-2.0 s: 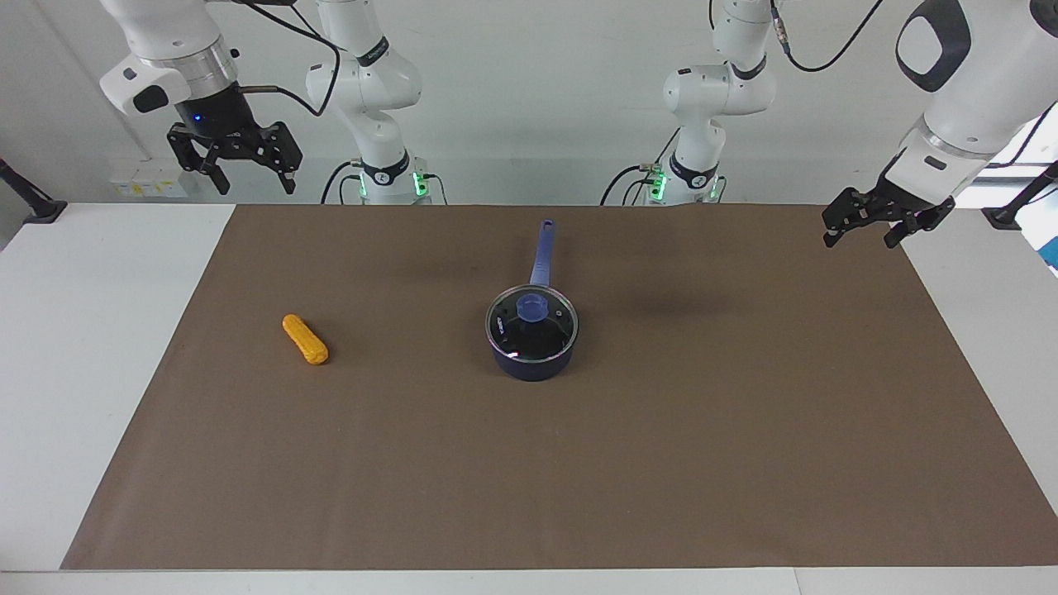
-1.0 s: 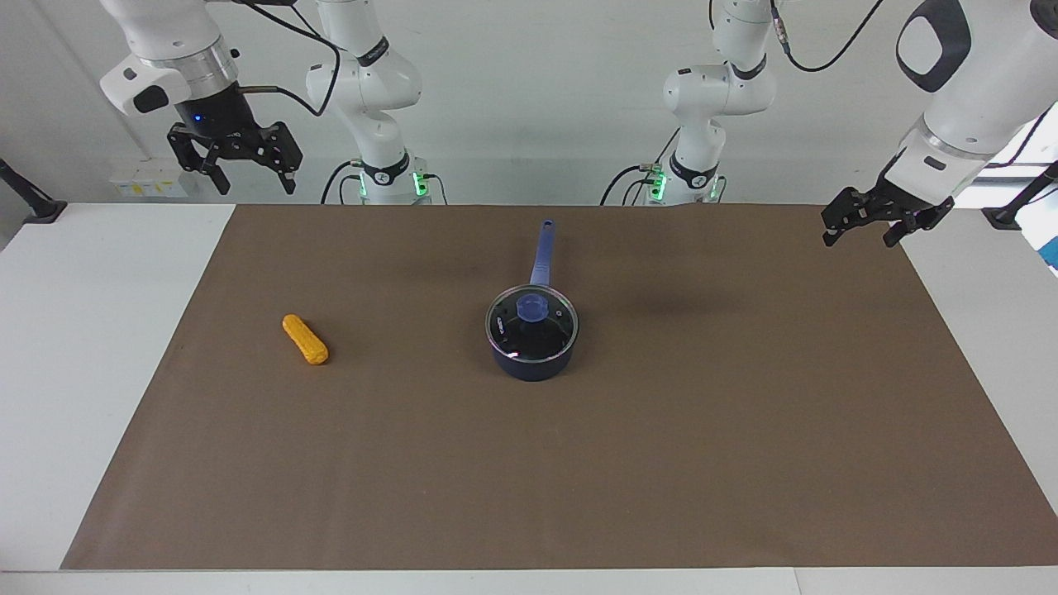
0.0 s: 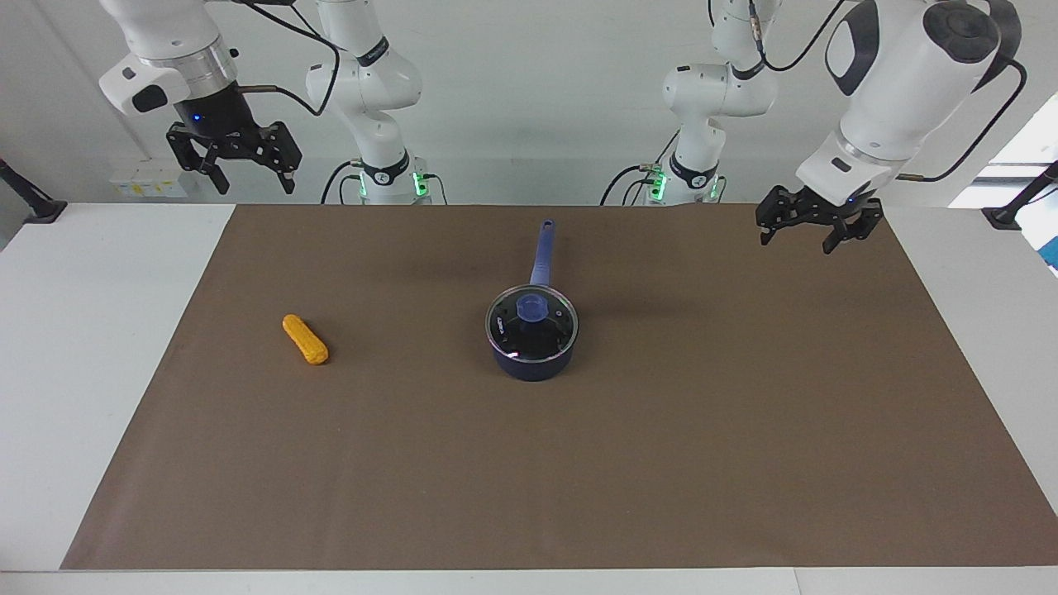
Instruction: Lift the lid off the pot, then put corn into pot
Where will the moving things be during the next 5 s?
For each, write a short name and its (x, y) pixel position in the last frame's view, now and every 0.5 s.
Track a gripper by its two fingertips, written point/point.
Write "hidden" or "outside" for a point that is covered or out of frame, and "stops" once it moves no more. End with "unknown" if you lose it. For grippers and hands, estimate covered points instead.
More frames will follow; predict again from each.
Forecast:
glass lid with blue knob: (531, 322) (531, 322) (531, 322) (531, 322) (531, 322) (531, 322) (531, 322) (536, 324) (555, 320) (606, 333) (676, 354)
yellow corn cob: (306, 339) (306, 339) (306, 339) (306, 339) (306, 339) (306, 339) (306, 339) (306, 339) (300, 347) (320, 351) (363, 340)
robot's left gripper: (767, 241)/(825, 248) (682, 252)/(736, 260) (618, 280)/(667, 289) (549, 289)/(596, 294) (511, 299)/(557, 300) (506, 311)/(553, 311) (510, 316)/(556, 315) (527, 324)/(554, 323) (542, 311)/(565, 310) (593, 330)/(616, 332) (670, 354)/(693, 359)
robot's right gripper: (227, 190)/(288, 190) (238, 208)/(298, 204) (256, 254)/(311, 243) (271, 319)/(320, 299) (281, 356)/(323, 328) (290, 354)/(328, 326) (289, 353)/(325, 324) (298, 350)/(319, 333) (294, 353)/(309, 343) (306, 357)/(326, 350) (356, 336)/(377, 333)

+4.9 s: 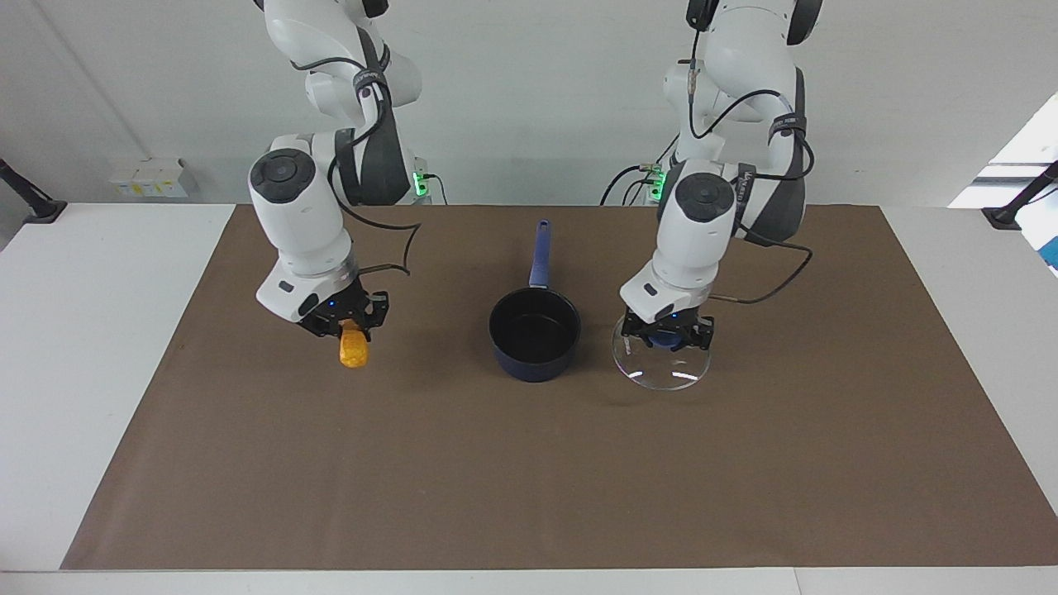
glass lid with blue knob: (663, 352) (728, 362) (782, 363) (778, 352) stops
yellow corn cob: (352, 344) (405, 327) (466, 317) (528, 320) (541, 328) (542, 331) (542, 332) (536, 339) stops
robot's left gripper: (651, 349)/(674, 353) (743, 361)/(766, 368) (780, 357)/(803, 365) (769, 351)/(790, 358) (766, 350)/(813, 364) (772, 352)/(824, 367) (772, 334)/(824, 337) (798, 278)/(853, 281) (813, 242)/(870, 245) (817, 226)/(877, 229) (816, 226)/(876, 230)
robot's right gripper: (344, 342)/(365, 338) (418, 321)/(438, 319) (492, 317)/(512, 312) (521, 320)/(538, 315) (529, 336)/(546, 330) (528, 332)/(544, 326) (517, 334)/(552, 321) (489, 350)/(535, 337) (418, 332)/(474, 323) (336, 263)/(397, 259) (261, 201)/(321, 202)

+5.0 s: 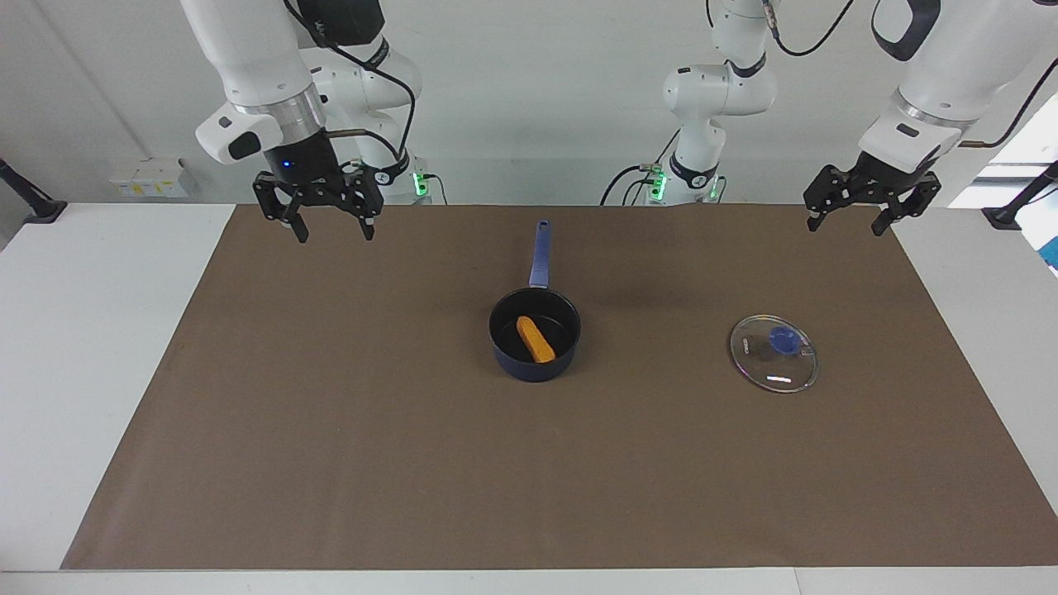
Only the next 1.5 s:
robot's right gripper: (265, 206)/(325, 207) (230, 174)/(291, 172) (219, 175)/(280, 173) (222, 178)/(284, 177)

